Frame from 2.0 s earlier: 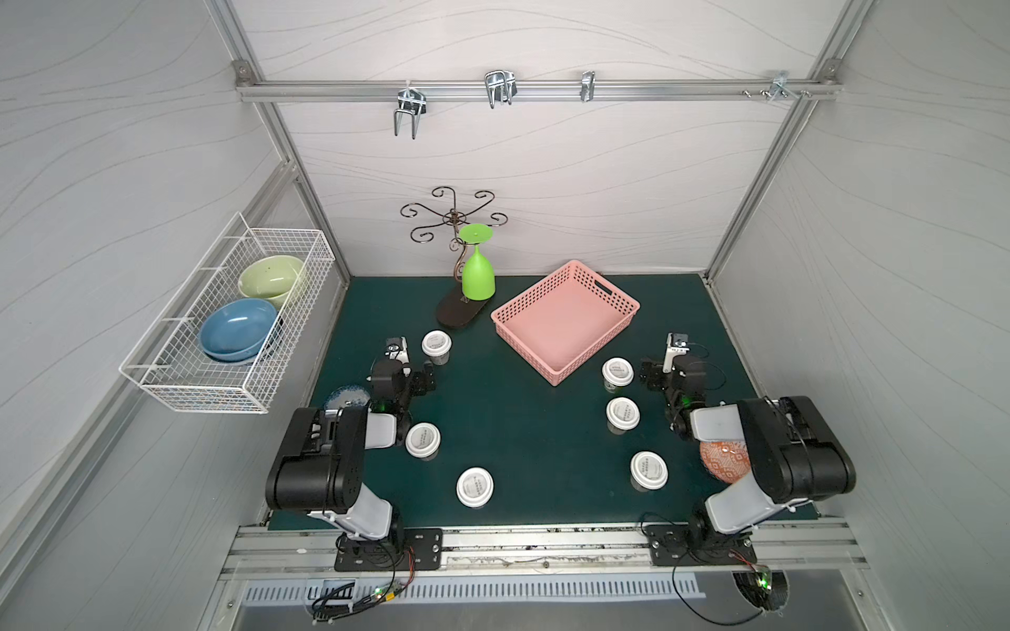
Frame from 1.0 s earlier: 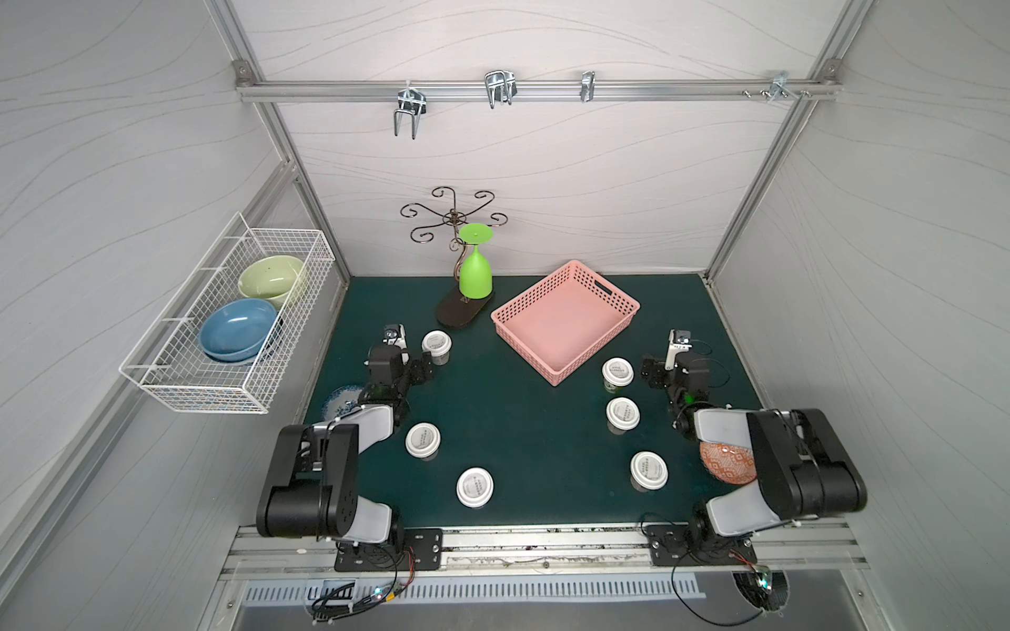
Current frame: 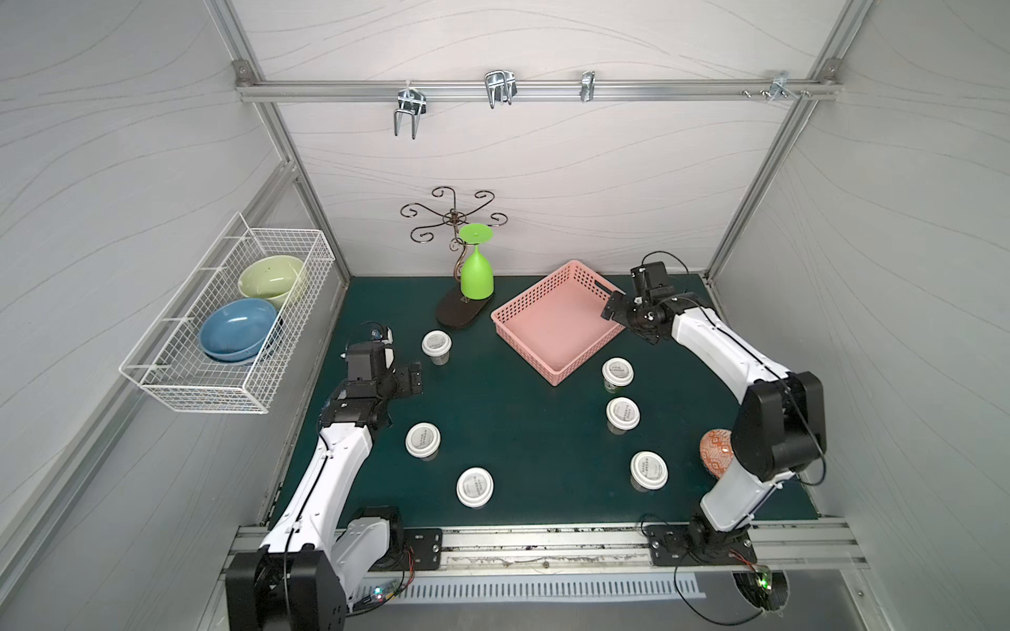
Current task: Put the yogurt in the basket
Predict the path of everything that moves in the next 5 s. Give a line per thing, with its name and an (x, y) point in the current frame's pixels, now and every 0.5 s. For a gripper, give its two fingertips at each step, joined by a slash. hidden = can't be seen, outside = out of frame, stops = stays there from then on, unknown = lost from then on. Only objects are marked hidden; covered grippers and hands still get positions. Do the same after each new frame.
pink plastic basket: (565, 322) (561, 326) (558, 329) (561, 314) (561, 339) (546, 371) (540, 380) stops
robot's left gripper: (372, 371)/(414, 367) (372, 372)/(414, 368) (372, 372)/(414, 367) (371, 370)/(414, 366) (371, 371)/(414, 366) (377, 369)/(419, 364) (386, 364)/(427, 361) (394, 352)/(433, 347) (405, 345)/(440, 338) (418, 347)/(451, 338) (427, 349)/(455, 340)
robot's right gripper: (608, 310)/(641, 328) (603, 324)/(624, 336) (612, 330)/(613, 332) (615, 320)/(617, 322) (619, 328)/(622, 330) (594, 347)/(597, 347) (581, 356)/(585, 356) (581, 335)/(601, 337) (632, 333)/(672, 338) (649, 370)/(693, 368) (650, 374)/(695, 367)

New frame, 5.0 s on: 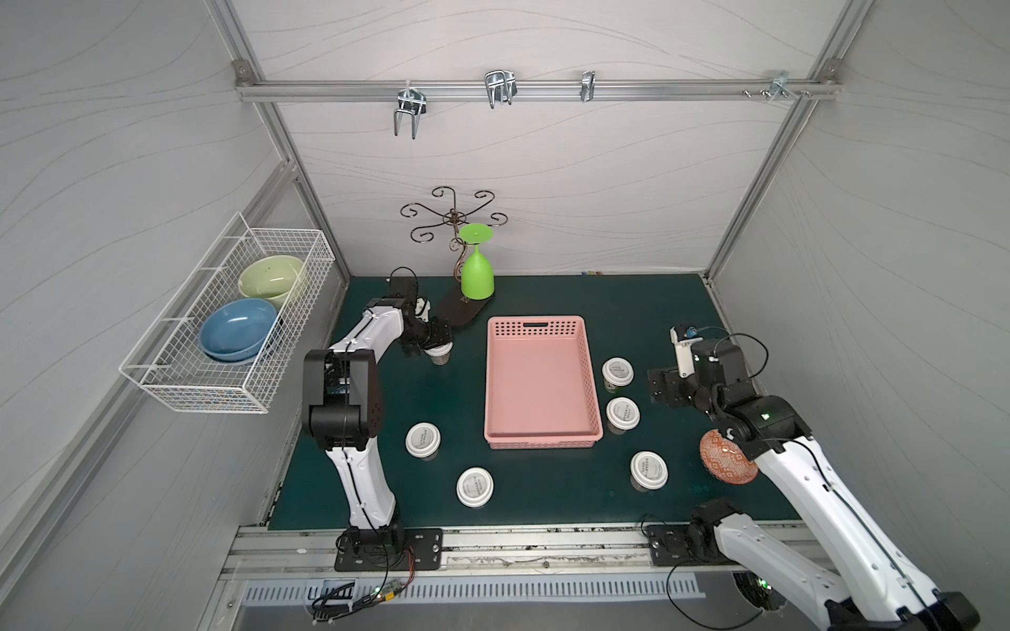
white-lidded yogurt cup: (439, 349) (439, 349) (443, 341) (471, 333) (511, 330) (515, 341) stops
robot's left gripper: (427, 349)/(455, 340) (429, 349)/(454, 341) (431, 343)/(454, 333) (461, 340)/(483, 331) (505, 331)/(527, 325) (507, 341)/(530, 337) (505, 343)/(532, 338) (484, 333)/(518, 331) (452, 353)/(490, 360) (421, 371)/(459, 373) (416, 368)/(454, 367)
robot's right gripper: (650, 374)/(695, 367) (651, 373)/(697, 364) (652, 374)/(698, 363) (655, 375)/(702, 365) (656, 376)/(704, 366) (656, 376)/(703, 366) (650, 377)/(697, 366) (640, 359)/(682, 364) (624, 365)/(659, 379) (611, 367)/(643, 384) (605, 365)/(633, 381)

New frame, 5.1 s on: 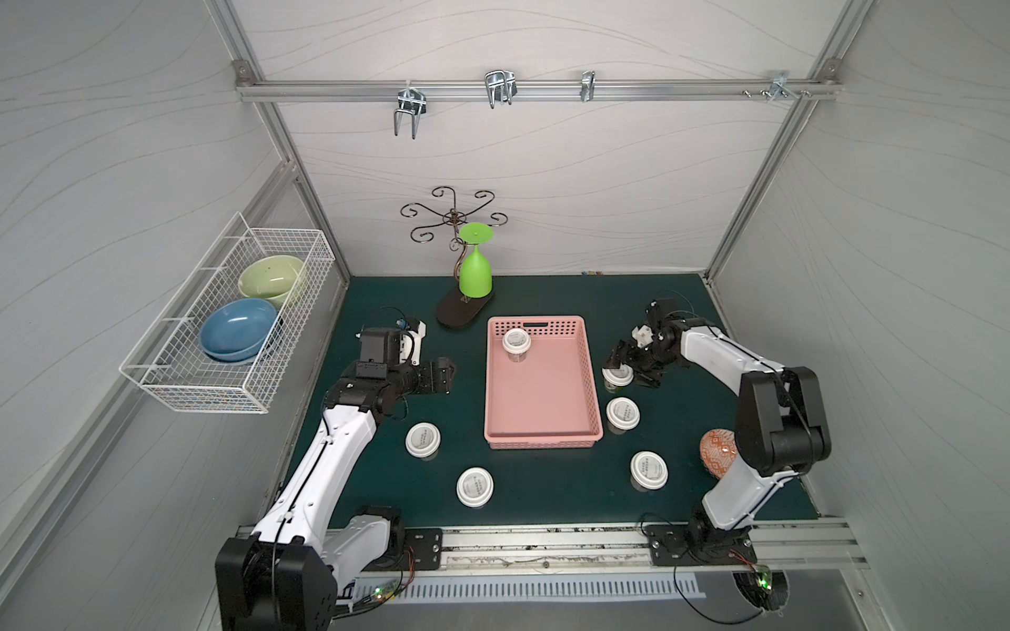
white-lidded yogurt cup: (617, 375) (619, 372) (625, 358) (579, 334) (559, 344) stops
robot's left gripper: (416, 368)/(454, 368) (416, 368)/(454, 368) (416, 369)/(453, 368) (413, 369)/(451, 368) (412, 368)/(450, 367) (412, 368)/(449, 367) (410, 367)/(448, 368) (411, 372)/(449, 381) (409, 407)/(443, 425) (400, 422)/(434, 438) (397, 424)/(431, 437)
robot's right gripper: (605, 366)/(631, 381) (606, 367)/(628, 379) (613, 348)/(636, 360) (568, 321)/(591, 329) (548, 339)/(570, 347) (537, 340)/(562, 349) (541, 330)/(572, 340) (577, 324)/(611, 334) (629, 332)/(667, 340) (635, 353)/(675, 353) (637, 363)/(680, 356)

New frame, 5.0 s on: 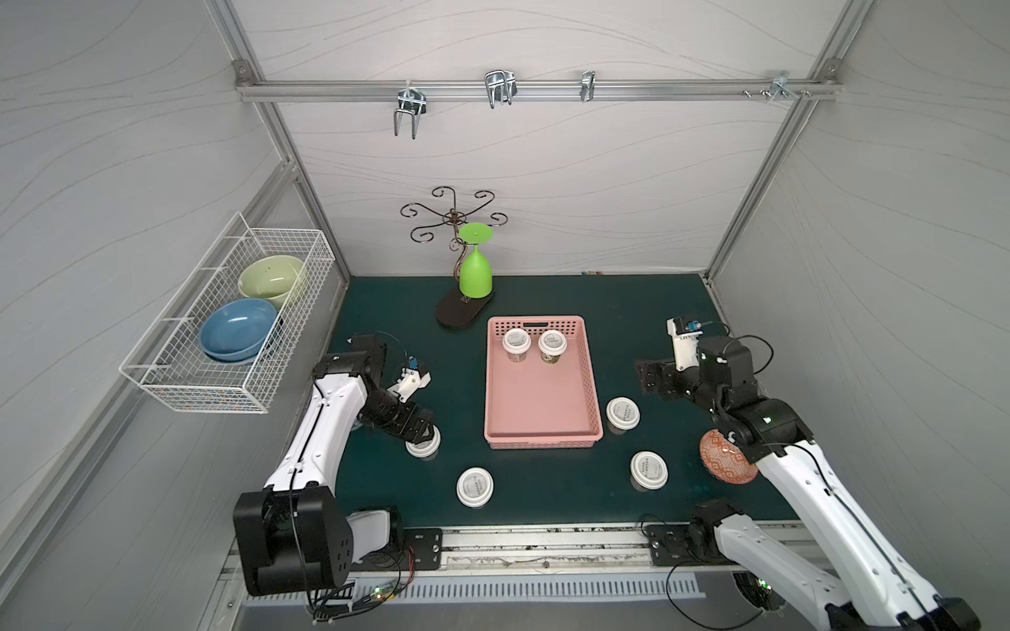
white-lidded yogurt cup: (423, 442) (423, 442) (425, 443) (425, 442) (425, 441) (441, 401) (471, 374) (507, 365) (518, 369) stops
robot's left gripper: (398, 424)/(431, 437) (408, 427)/(439, 437) (410, 435)/(440, 444) (412, 438)/(439, 446) (415, 438)/(438, 445) (424, 397)/(446, 403) (469, 365)/(490, 372) (502, 361)/(523, 370) (513, 367)/(535, 377) (509, 367)/(537, 378) (491, 332)/(527, 347)

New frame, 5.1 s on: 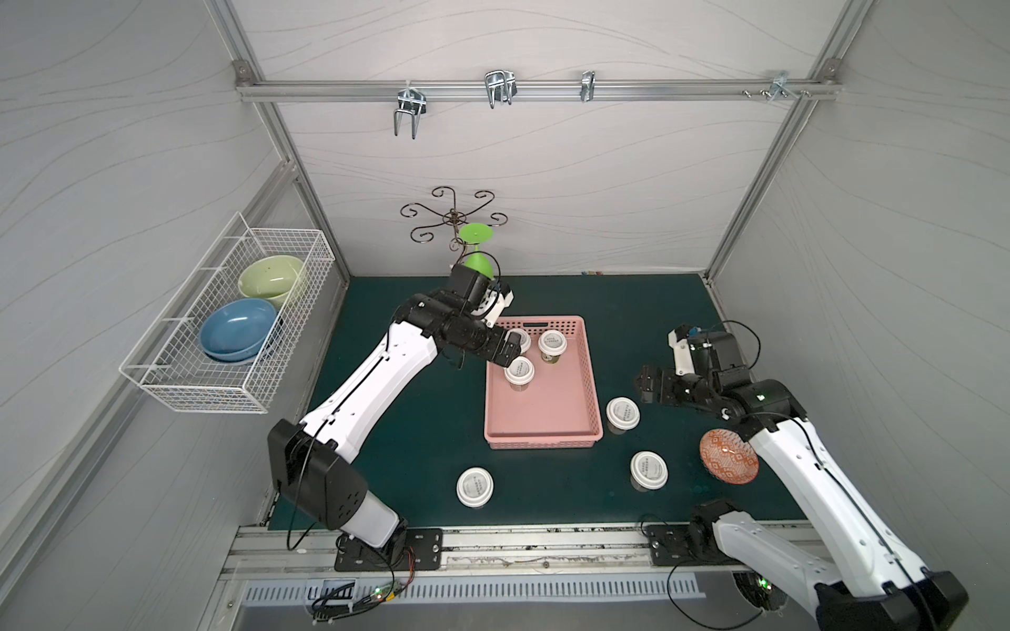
white-lidded yogurt cup: (622, 416) (622, 416) (622, 416) (622, 416) (622, 416) (624, 416) (629, 413) (616, 386) (580, 372) (557, 377) (554, 379)
robot's left gripper: (483, 337)/(520, 353) (431, 365)/(471, 376) (400, 374)/(441, 374) (393, 373)/(434, 371) stops
robot's right gripper: (636, 380)/(677, 385) (633, 400)/(669, 416) (623, 406)/(656, 425) (613, 406)/(643, 426) (604, 408)/(634, 426) (608, 411)/(632, 425) (615, 410)/(636, 423) (617, 377)/(639, 387) (555, 375)/(577, 382) (541, 376)/(563, 383) (539, 377)/(567, 385)

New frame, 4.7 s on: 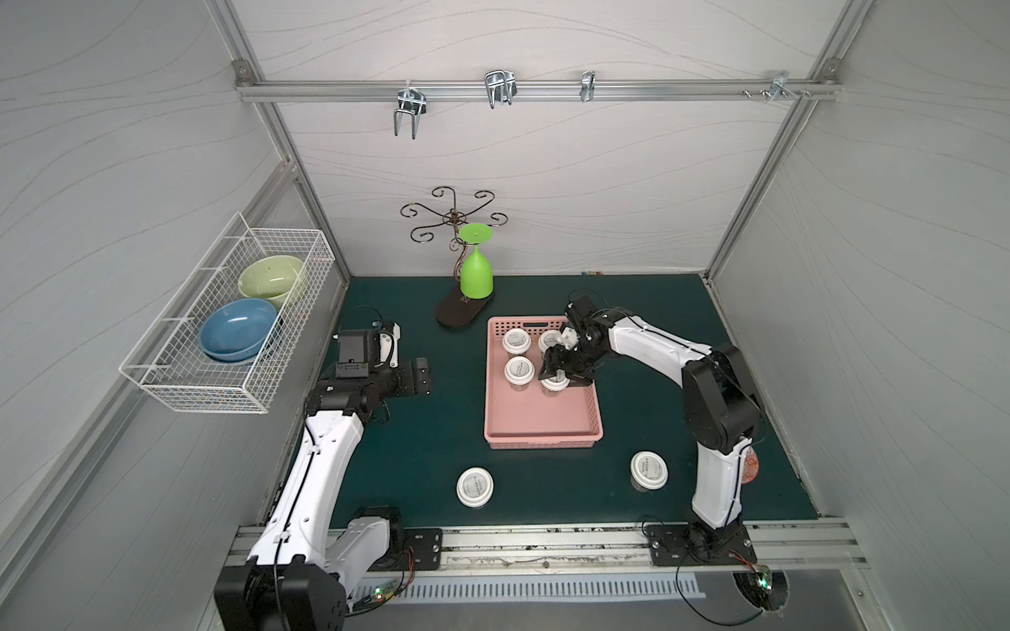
white-lidded yogurt cup: (475, 487) (475, 487) (475, 487) (475, 487) (475, 487) (475, 487) (475, 487) (475, 487) (472, 484) (482, 442) (507, 402)
robot's left gripper: (388, 374)/(429, 370) (400, 373)/(439, 372) (429, 385)/(461, 395) (445, 413)/(469, 437) (457, 443)/(470, 477) (463, 466)/(470, 501) (472, 471)/(479, 506) (474, 476)/(480, 503) (470, 477)/(475, 504) (479, 435)/(483, 465) (510, 389)/(523, 408)
robot's right gripper: (540, 377)/(563, 384) (539, 375)/(569, 384) (556, 365)/(590, 372) (597, 360)/(633, 366) (630, 365)/(669, 371) (640, 382)/(680, 386) (642, 383)/(683, 387) (642, 383)/(683, 387) (642, 385)/(683, 388) (642, 391)/(682, 399) (644, 400)/(681, 418)

